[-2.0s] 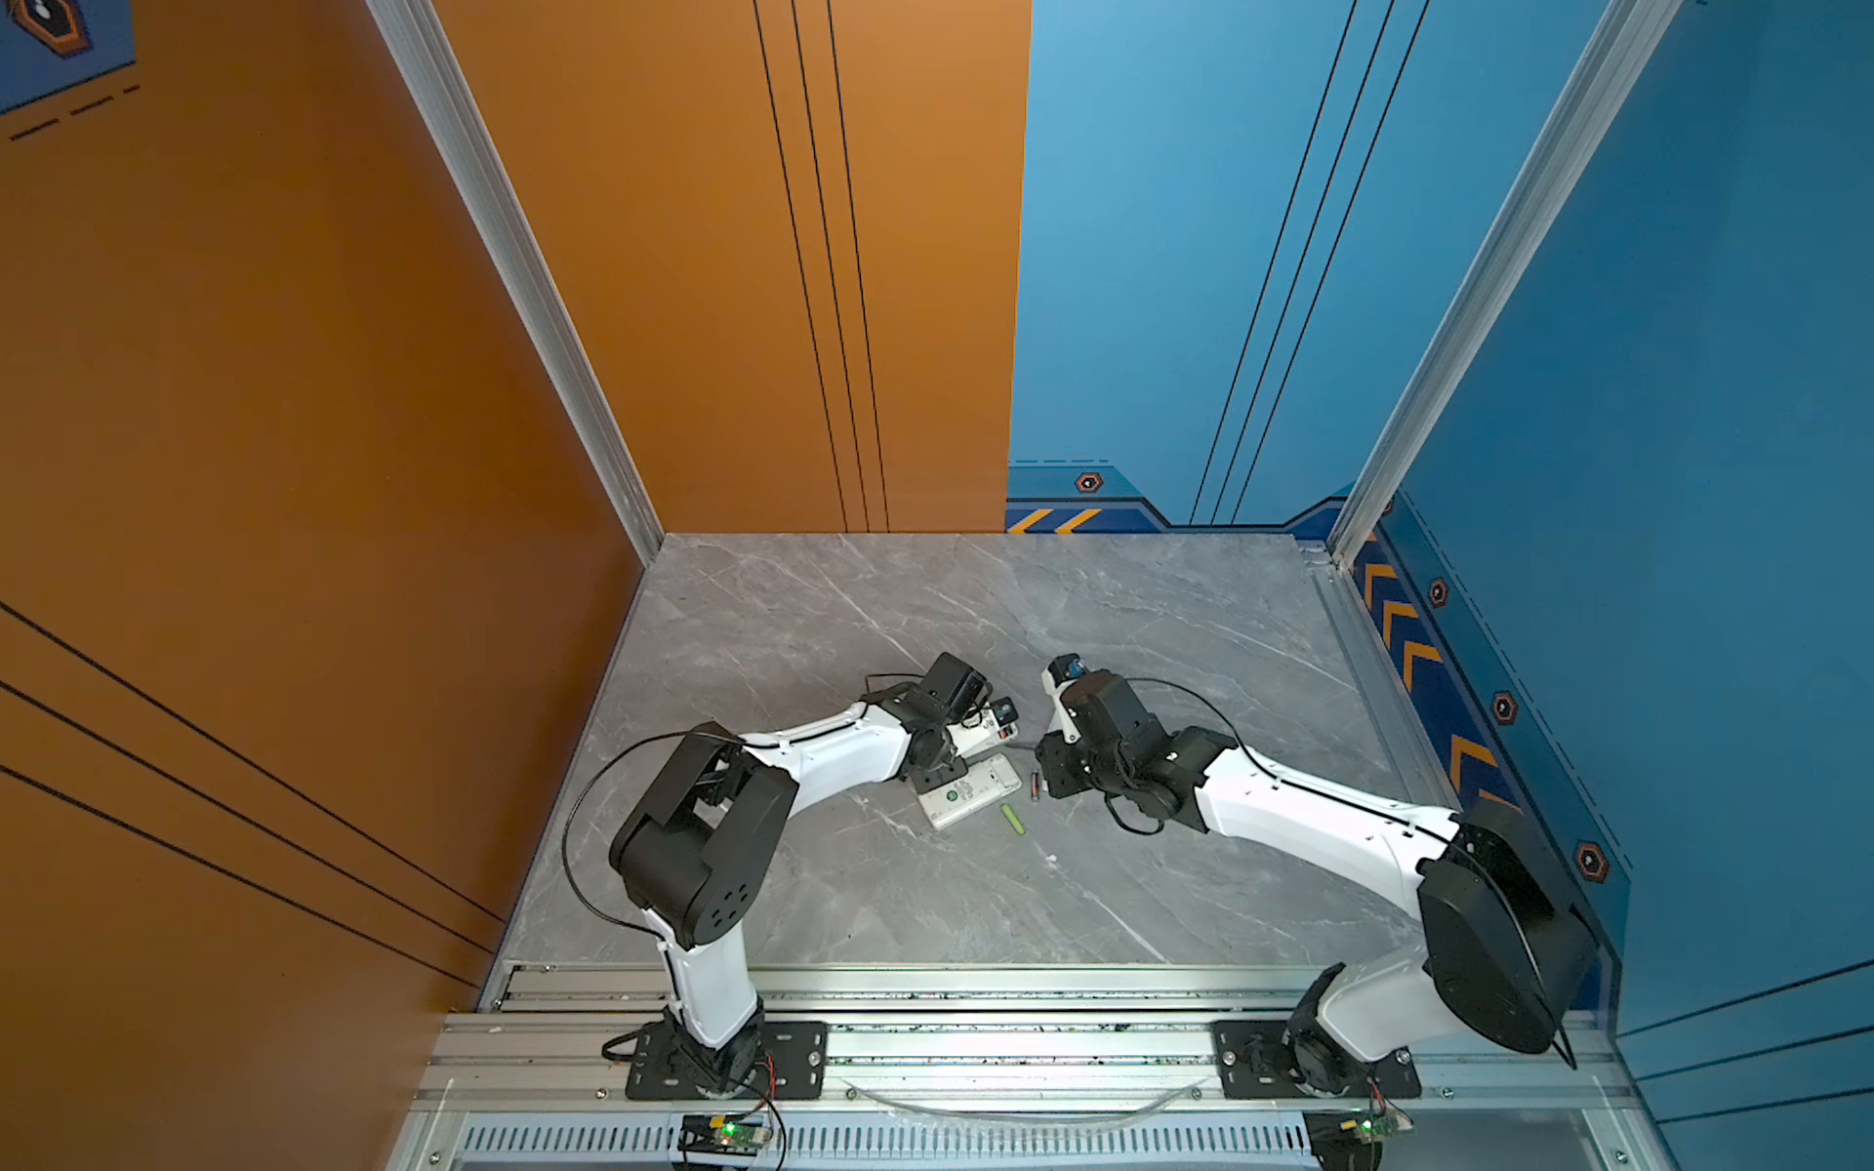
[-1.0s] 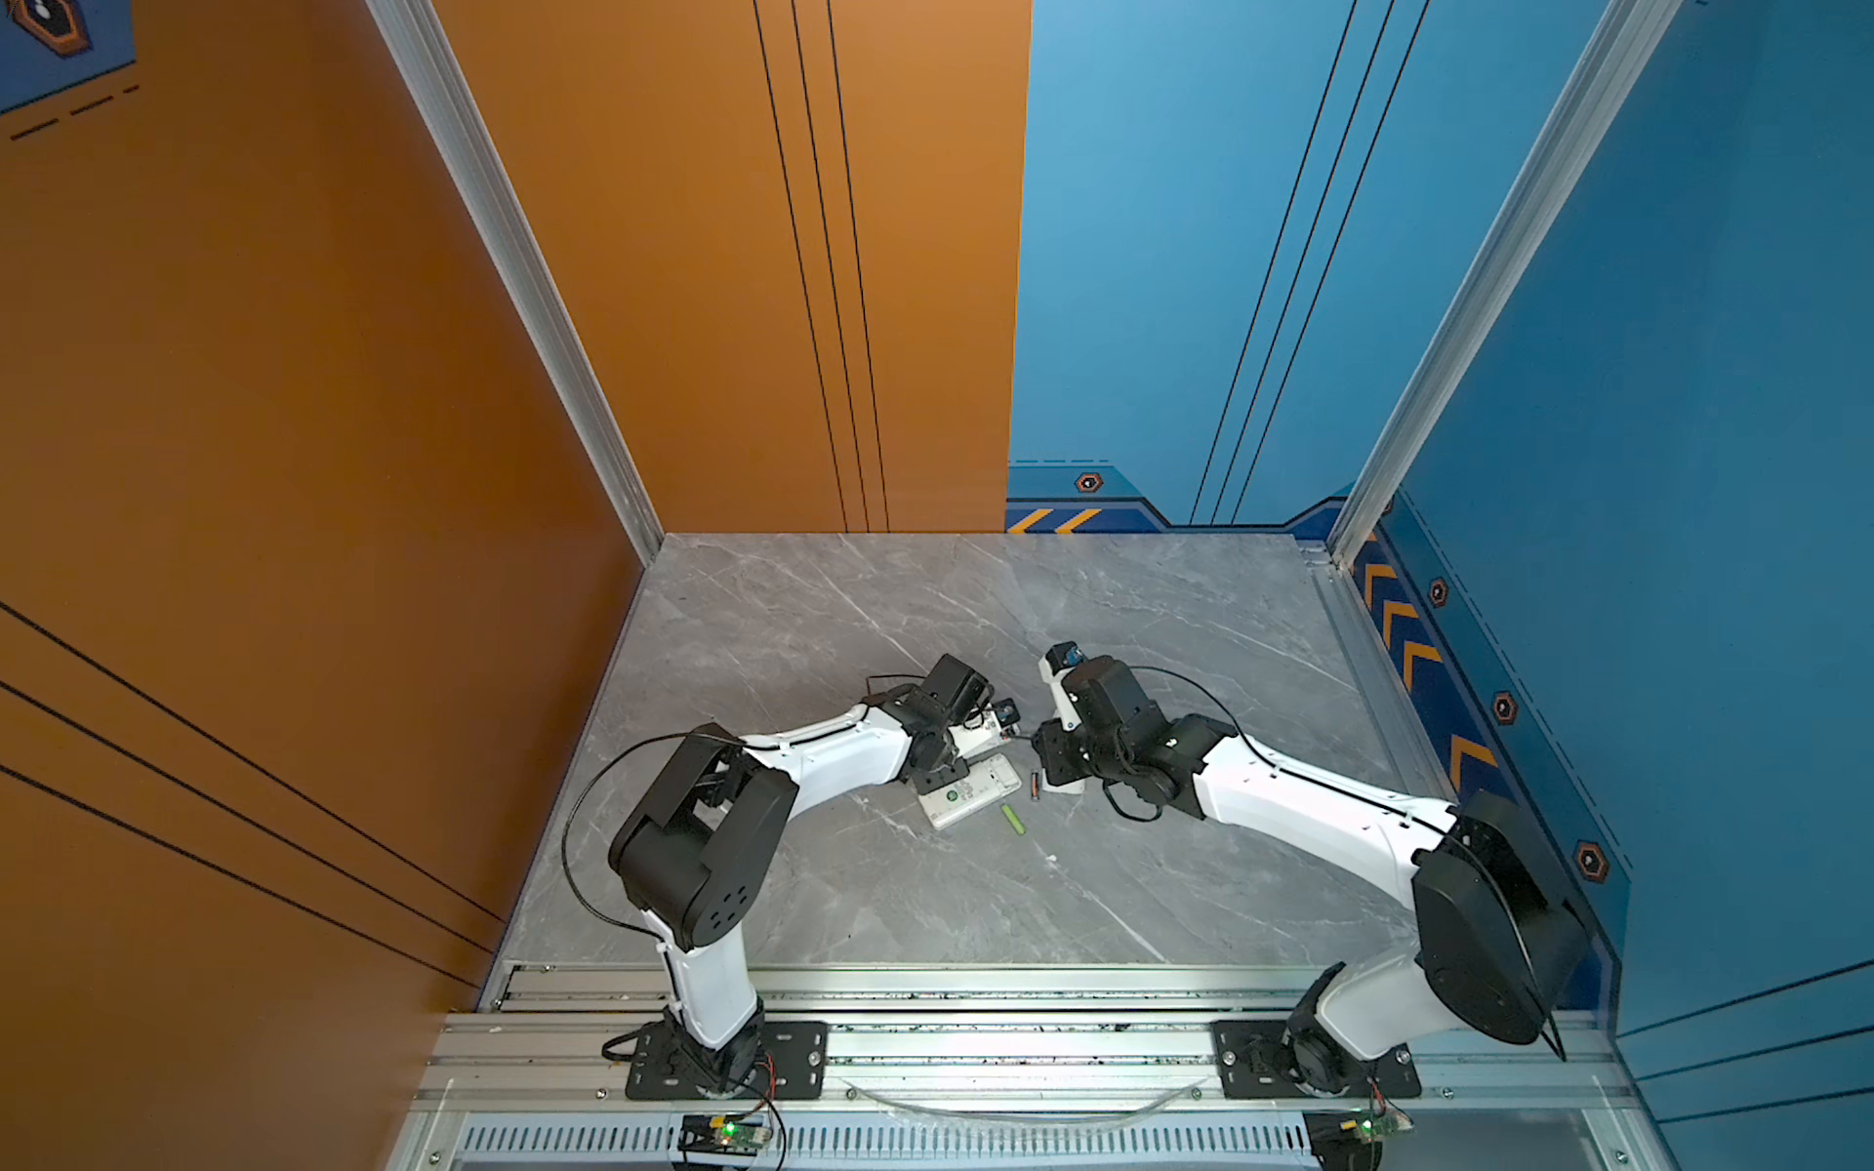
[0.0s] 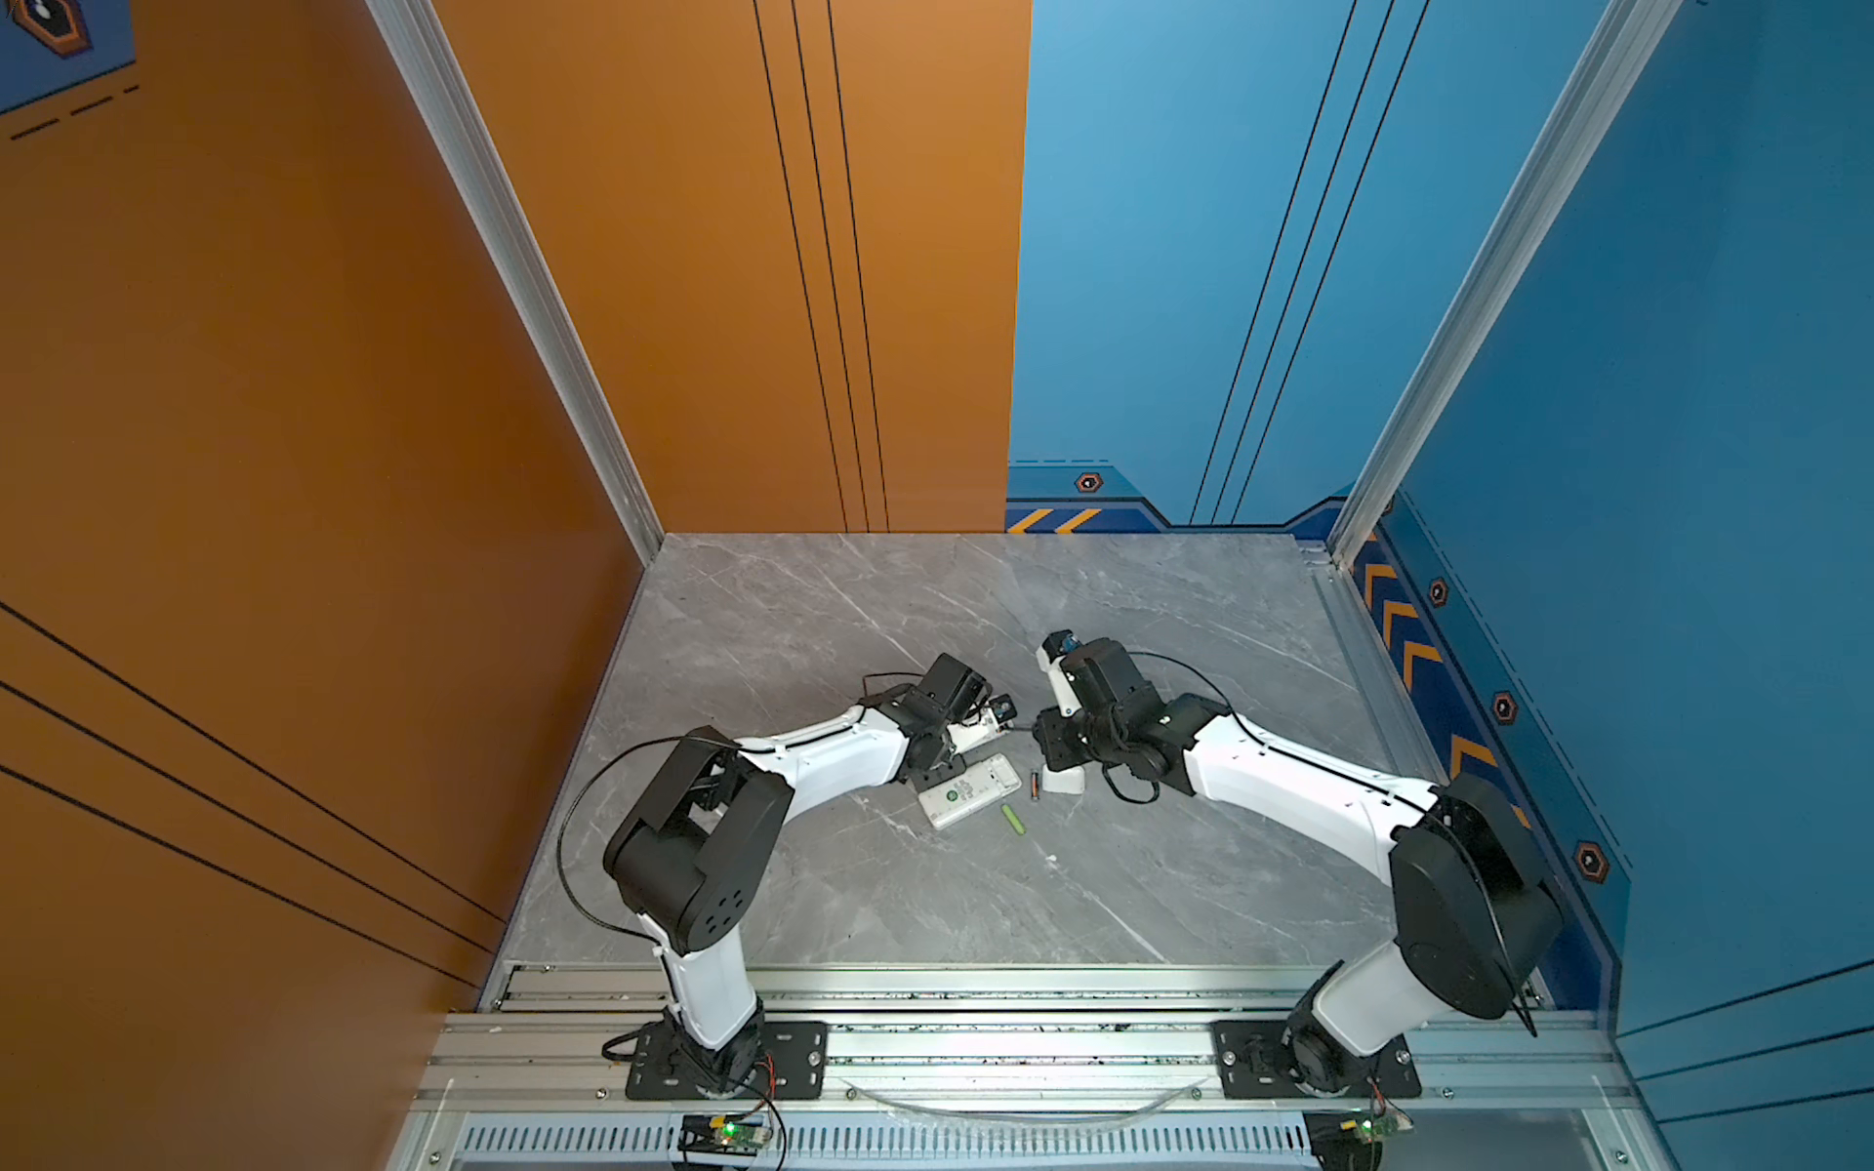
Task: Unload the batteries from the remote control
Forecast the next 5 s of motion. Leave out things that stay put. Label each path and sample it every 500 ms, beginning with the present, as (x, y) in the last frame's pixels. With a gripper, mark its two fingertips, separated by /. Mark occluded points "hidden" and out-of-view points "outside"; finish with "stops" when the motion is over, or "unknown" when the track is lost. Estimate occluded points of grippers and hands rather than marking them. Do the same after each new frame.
thin black screwdriver: (1034, 732) (1014, 737) (1020, 736) (1033, 729) (1057, 713) (1075, 713) (1064, 721) (1057, 726) (1057, 726) (1054, 733) (1050, 742)
robot's left gripper: (928, 727)/(943, 763) (929, 727)/(945, 763) (938, 717)/(957, 750) (949, 732)/(967, 765) (959, 754)/(975, 787) (935, 733)/(952, 768) (941, 736)/(955, 772) stops
robot's right gripper: (1033, 734)/(1048, 729) (1019, 742)/(1035, 735) (1027, 750)/(1042, 745) (1024, 740)/(1039, 737) (1039, 741)/(1054, 738) (1071, 719)/(1086, 718) (1055, 722)/(1070, 720) (1051, 727)/(1066, 723) (1054, 730)/(1069, 727) (1046, 729)/(1061, 724) (1038, 765)/(1054, 757)

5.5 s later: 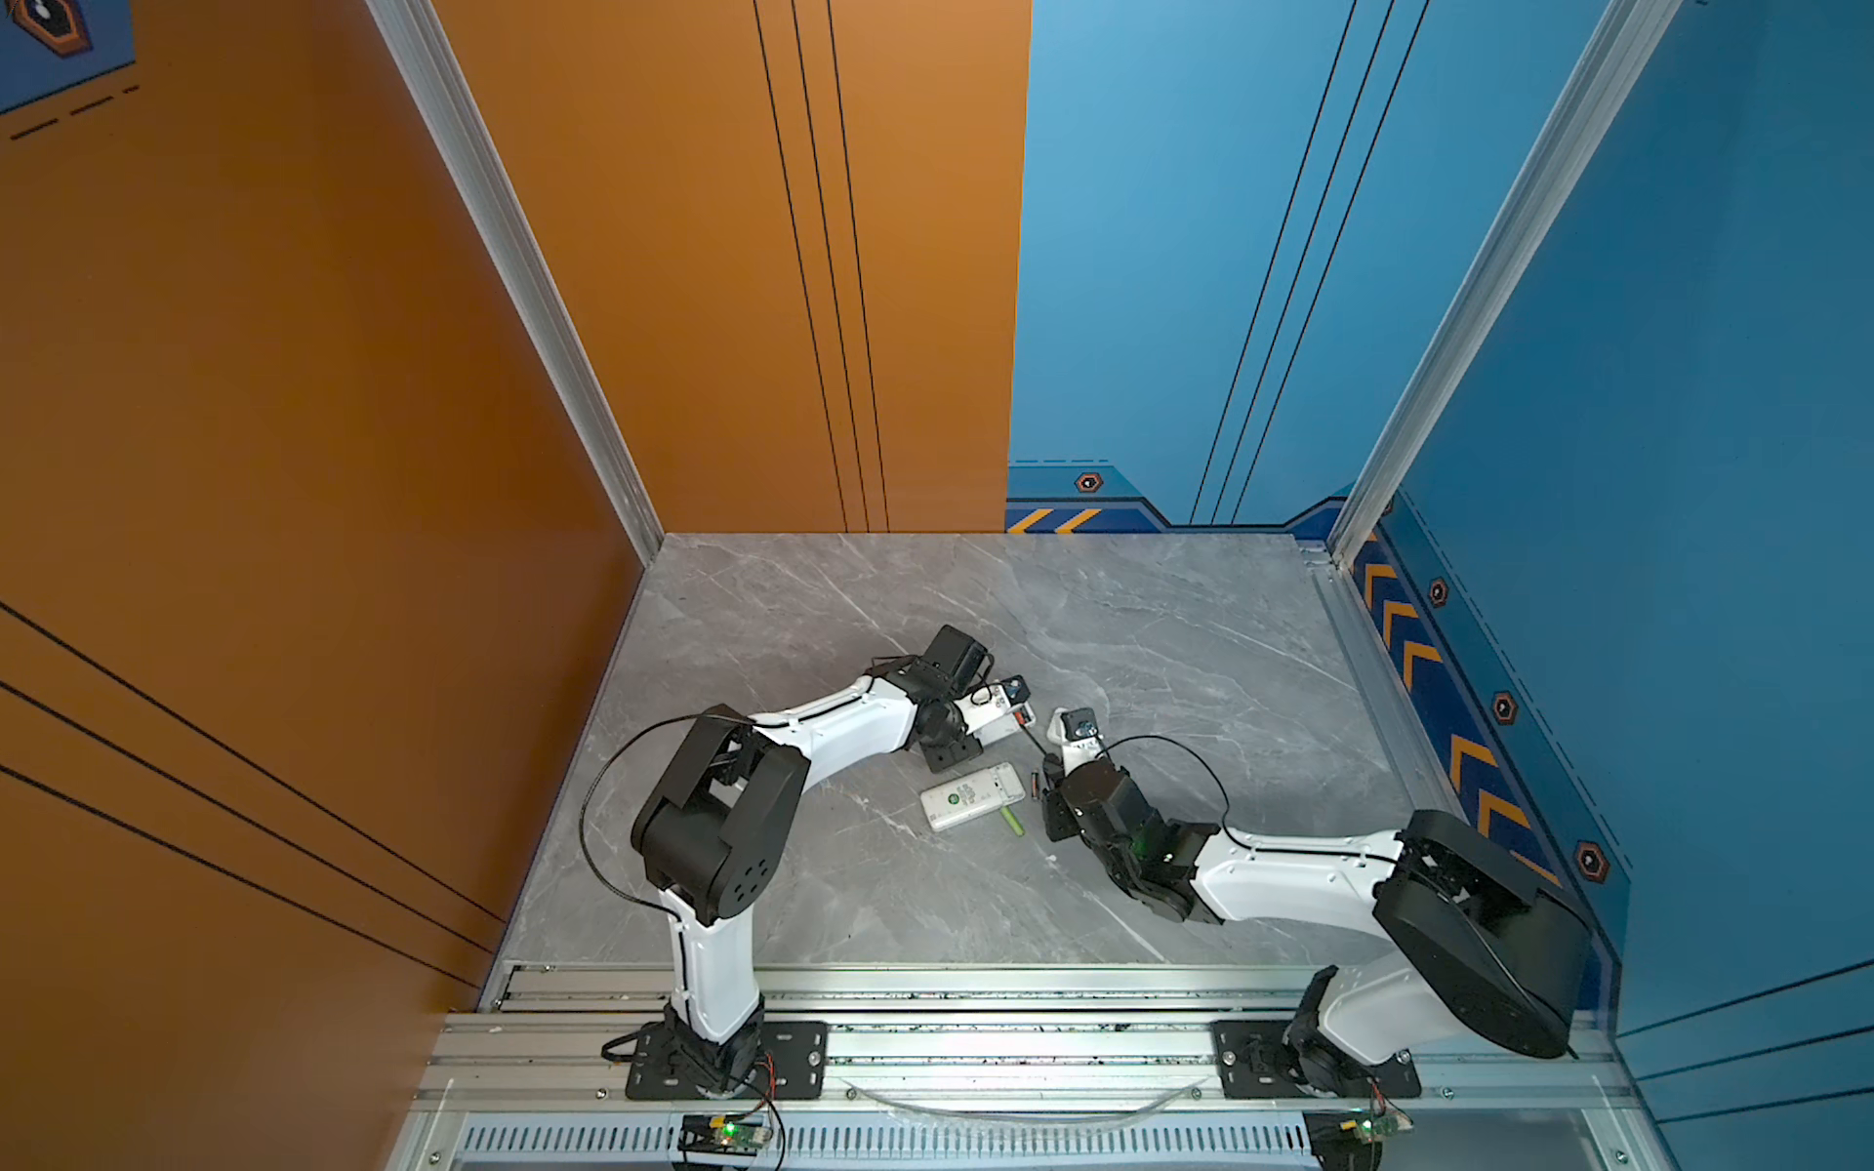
orange battery: (1019, 714) (1019, 708) (1019, 708) (1019, 708) (1019, 708) (1048, 618) (1073, 598) (1092, 584) (1103, 575) (1110, 568) (1089, 575)
thin black screwdriver: (1045, 752) (1045, 749) (1045, 749) (1045, 749) (1048, 747) (1051, 708) (1112, 696) (1149, 592) (1153, 562) (1142, 580) (1126, 591)
robot's right gripper: (1046, 767)/(1062, 763) (1045, 765)/(1061, 761) (1045, 764)/(1061, 759) (1046, 762)/(1062, 757) (1048, 759)/(1064, 754) (1055, 727)/(1071, 724) (1106, 715)/(1122, 715) (1164, 579)/(1177, 585) (1139, 552)/(1149, 558) (1143, 580)/(1152, 587) (1124, 593)/(1134, 600)

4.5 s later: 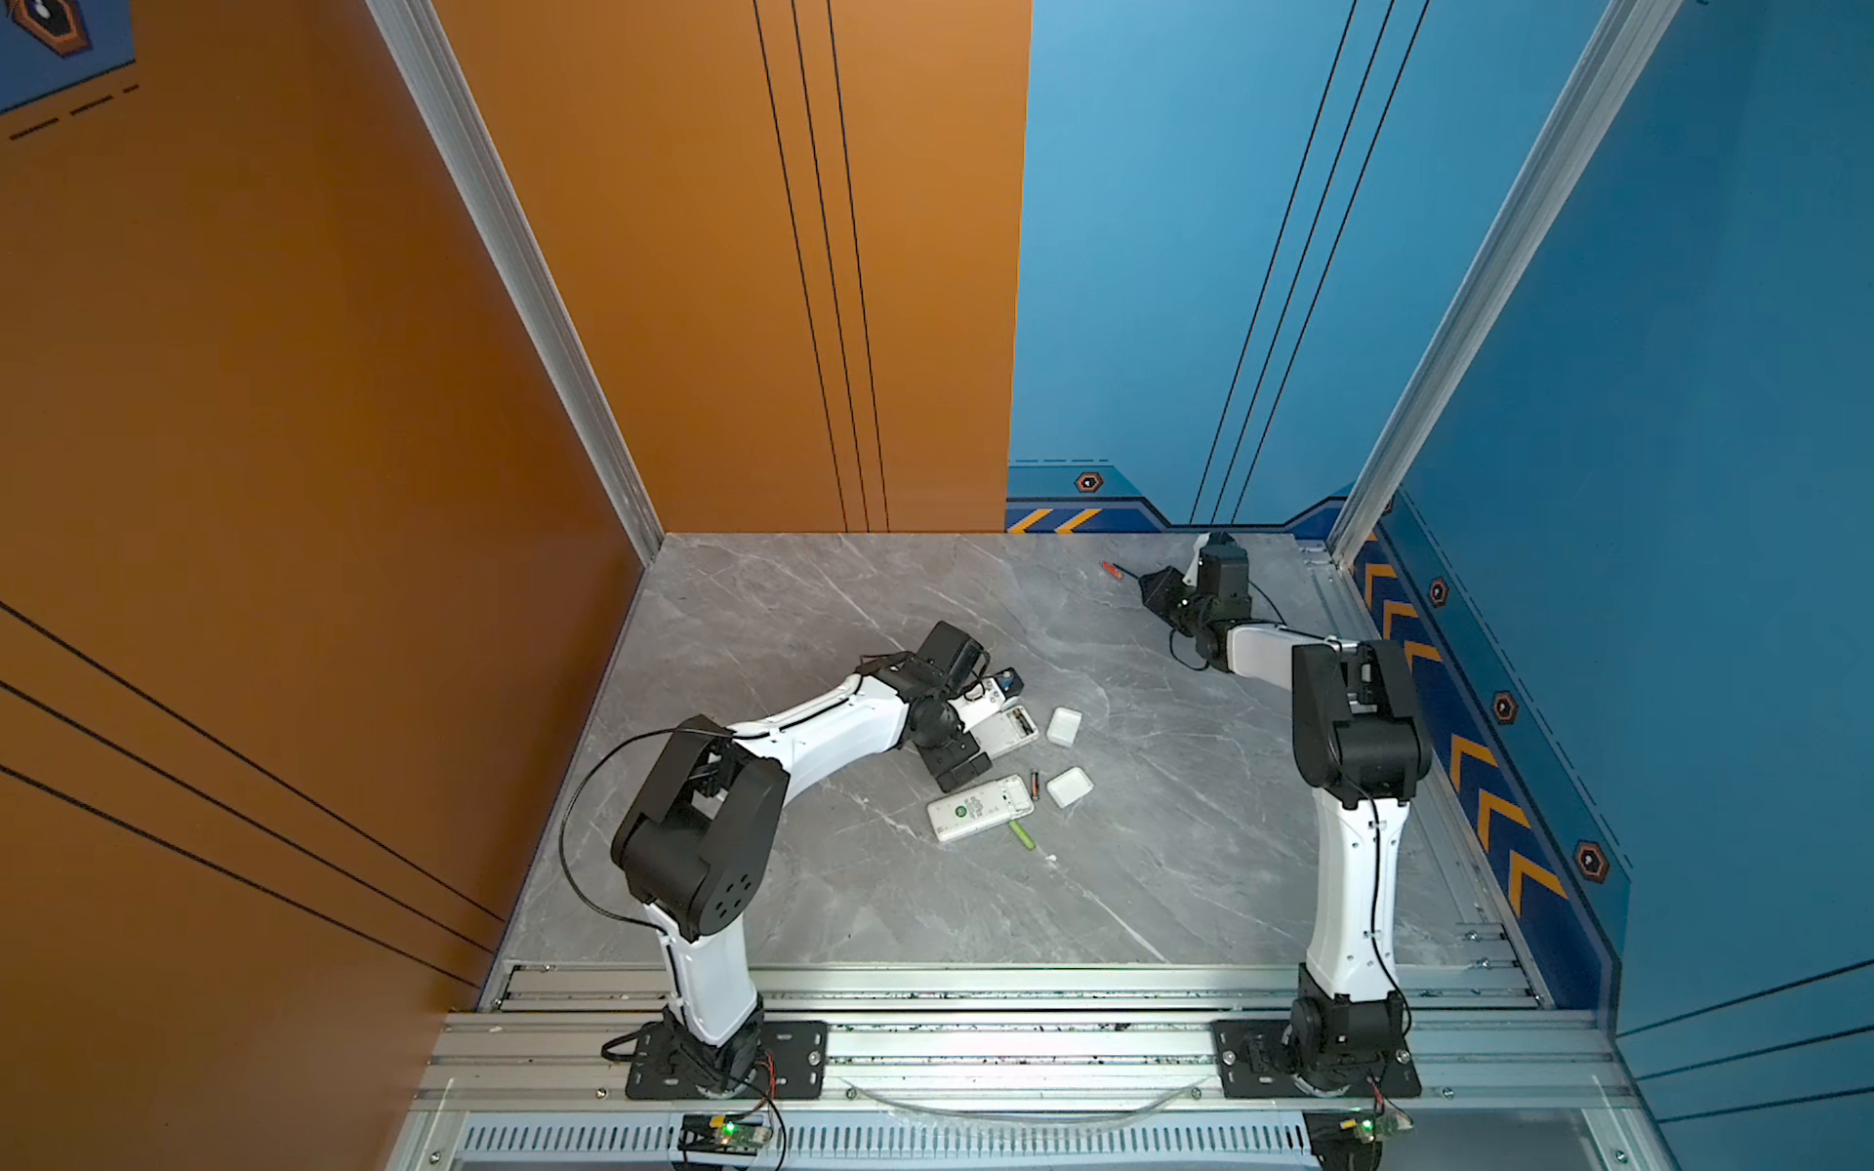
orange battery: (1110, 568) (1089, 575) (1062, 580) (1047, 583) stops
thin black screwdriver: (1142, 580) (1126, 591) (1107, 592) (1093, 606) (1080, 662) (1073, 727) (1069, 738) (1063, 737) stops
robot's left gripper: (939, 712)/(974, 772) (927, 717)/(964, 775) (898, 686)/(947, 734) (919, 629)/(978, 656) (926, 702)/(973, 749) (944, 727)/(979, 777) (953, 732)/(976, 766) (949, 749)/(966, 784) stops
robot's right gripper: (1143, 580)/(1152, 587) (1124, 593)/(1134, 600) (1109, 592)/(1119, 599) (1104, 597)/(1115, 604) (1103, 629)/(1117, 633) (1077, 733)/(1093, 735) (1076, 723)/(1092, 726) (1061, 728)/(1078, 729) stops

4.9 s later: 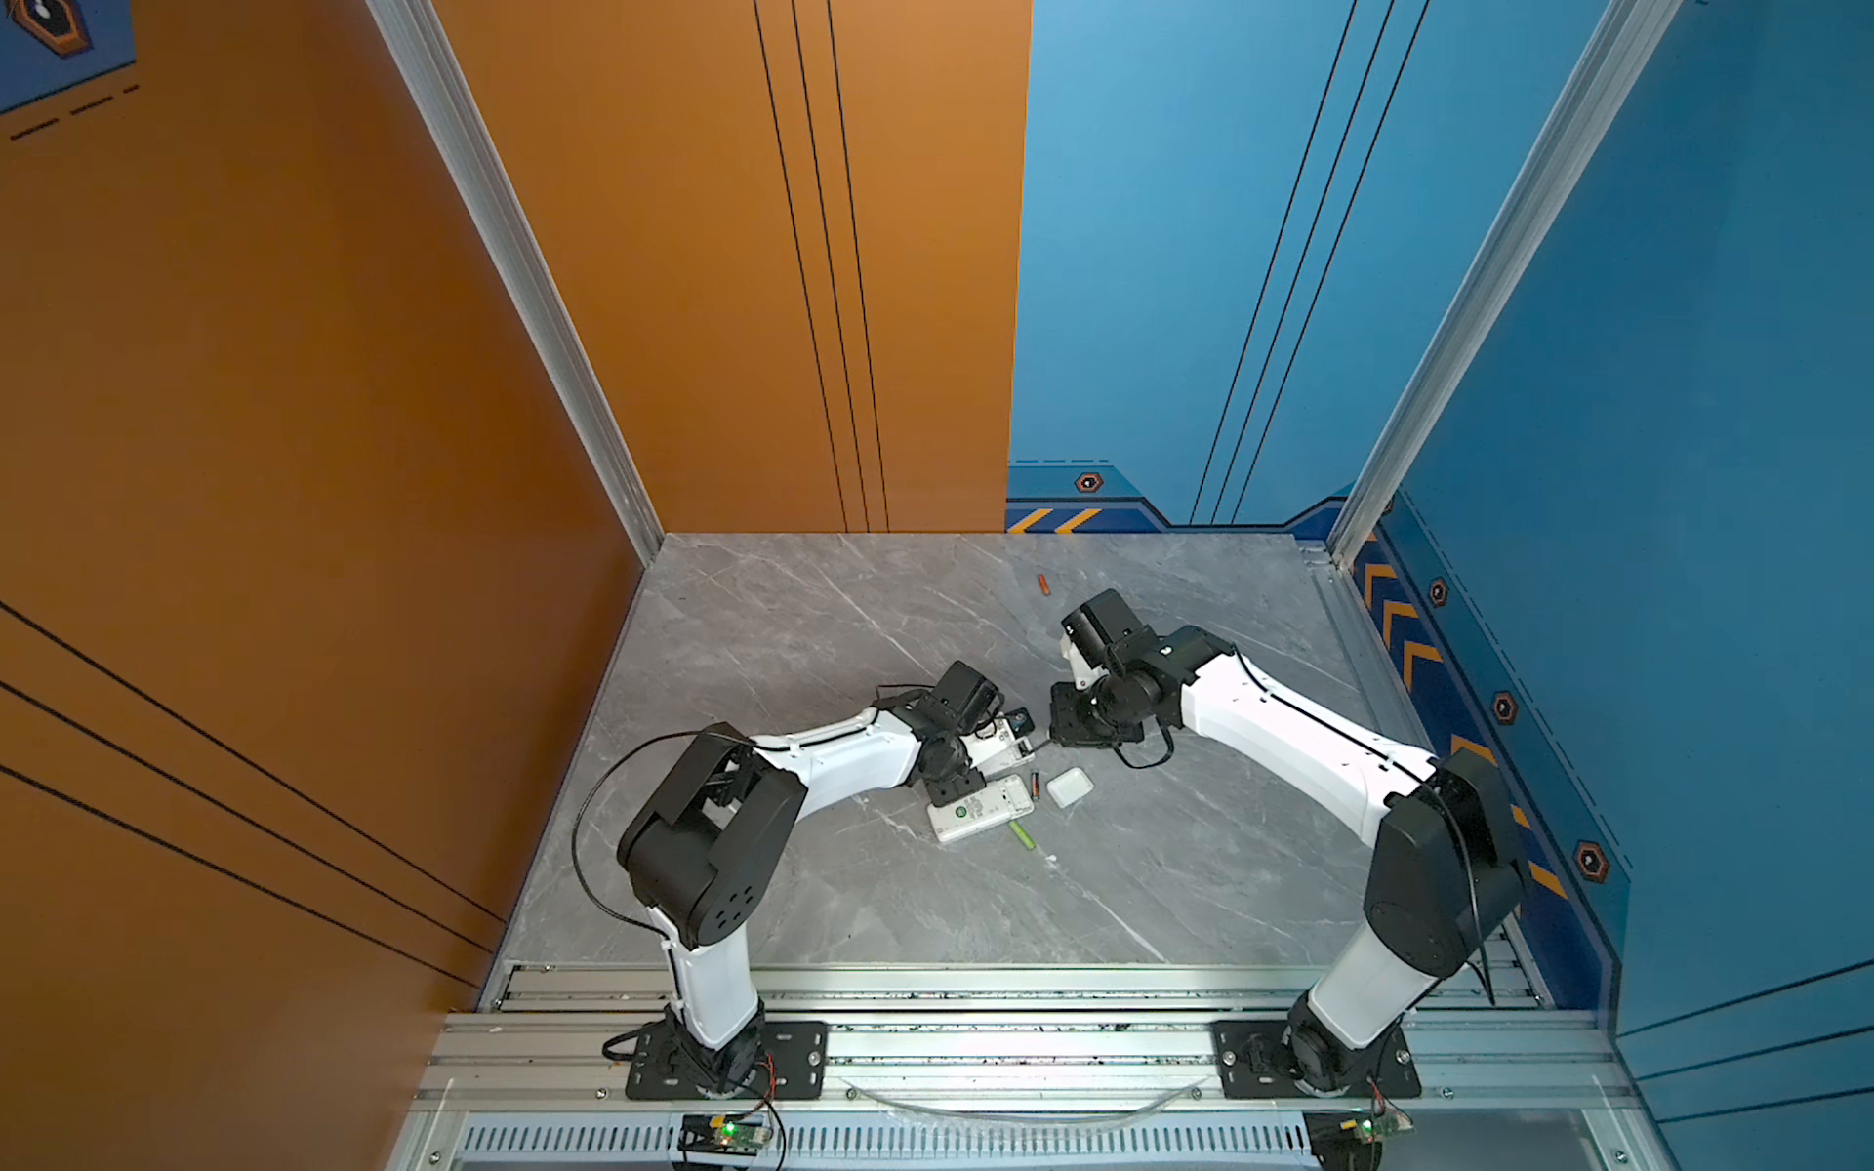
thin black screwdriver: (1054, 738) hidden hidden hidden hidden (1054, 776) (1060, 773) (1060, 770) (1072, 752) (1075, 729) (1048, 749)
robot's right gripper: (1052, 734)/(1069, 734) (1046, 737)/(1062, 736) (1034, 749)/(1052, 743) (1039, 773)/(1058, 769) (1047, 783)/(1065, 782) (1058, 784)/(1075, 785) (1063, 791)/(1080, 792) (1064, 787)/(1081, 788) (1074, 767)/(1091, 768) (1078, 734)/(1093, 734) (1050, 749)/(1065, 748)

